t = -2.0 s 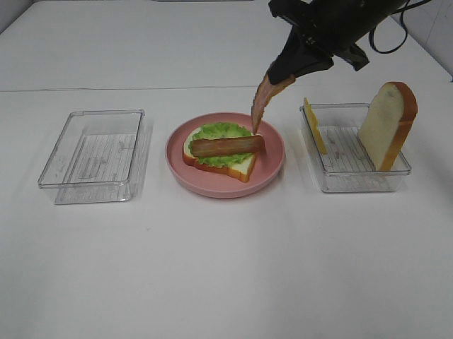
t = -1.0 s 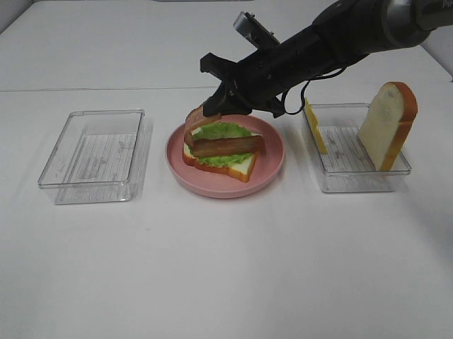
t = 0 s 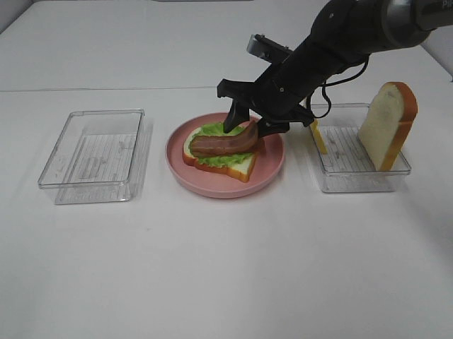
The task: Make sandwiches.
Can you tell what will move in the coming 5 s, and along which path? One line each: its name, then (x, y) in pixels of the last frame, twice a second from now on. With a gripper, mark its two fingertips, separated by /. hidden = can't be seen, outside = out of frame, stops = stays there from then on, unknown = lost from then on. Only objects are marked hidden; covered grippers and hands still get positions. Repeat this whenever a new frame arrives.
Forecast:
yellow cheese slice: (314, 126) (314, 126) (314, 126) (314, 126) (314, 126) (314, 126) (314, 124) (307, 100) (262, 88) (200, 118) (201, 130)
black robot gripper: (225, 131)/(258, 136) (226, 103)/(266, 111) (271, 94)/(314, 96) (298, 93)/(335, 93) (298, 114)/(328, 114) (304, 124)/(317, 124) (308, 123)/(313, 121) (305, 100)/(309, 99) (261, 82)/(266, 81) (199, 111)/(203, 111) (200, 125)/(204, 125)

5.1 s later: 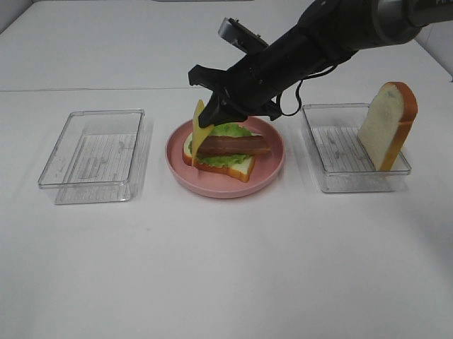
yellow cheese slice: (201, 131) (214, 135) (221, 140) (228, 144) stops
white bread slice: (388, 126) (388, 126) (388, 126) (388, 126) (388, 126) (388, 126) (388, 126) (388, 126) (388, 126) (388, 126) (374, 114)
black robot gripper: (200, 126)/(205, 126) (223, 130)/(227, 130) (220, 130)/(241, 131) (215, 131)/(255, 133) (242, 100)/(287, 96) (277, 69)/(327, 59) (368, 66)/(424, 62) (387, 79)/(440, 86) (388, 95)/(429, 96) (389, 111)/(418, 107) (378, 103)/(403, 99)

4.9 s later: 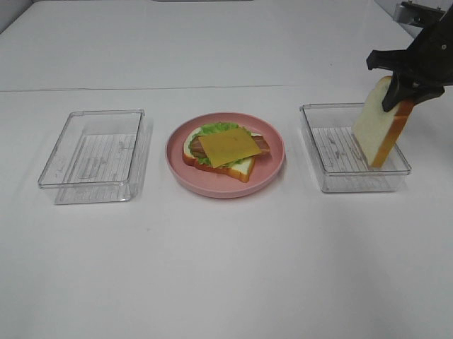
white bread slice: (383, 121) (351, 96) (309, 81) (230, 87) (209, 104) (199, 116) (202, 119) (208, 130) (212, 139) (218, 144) (219, 145)
black robot gripper: (385, 111)/(411, 105) (358, 83)/(384, 81) (319, 66)/(347, 68) (240, 75)/(267, 76) (218, 91)/(243, 98) (210, 103)/(234, 111) (212, 106)/(235, 115) (215, 114)/(237, 123) (215, 113)/(246, 129) (232, 115)/(265, 133) (269, 99)/(308, 109)

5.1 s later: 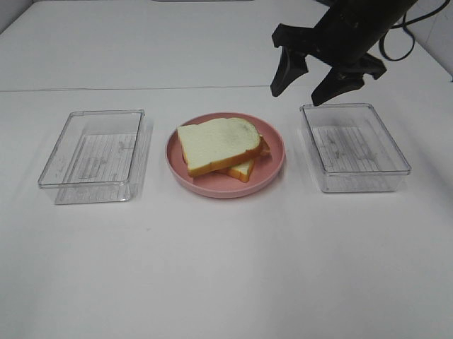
black robot gripper: (274, 96)/(314, 105) (358, 82)/(410, 80) outside outside outside outside outside outside outside outside outside

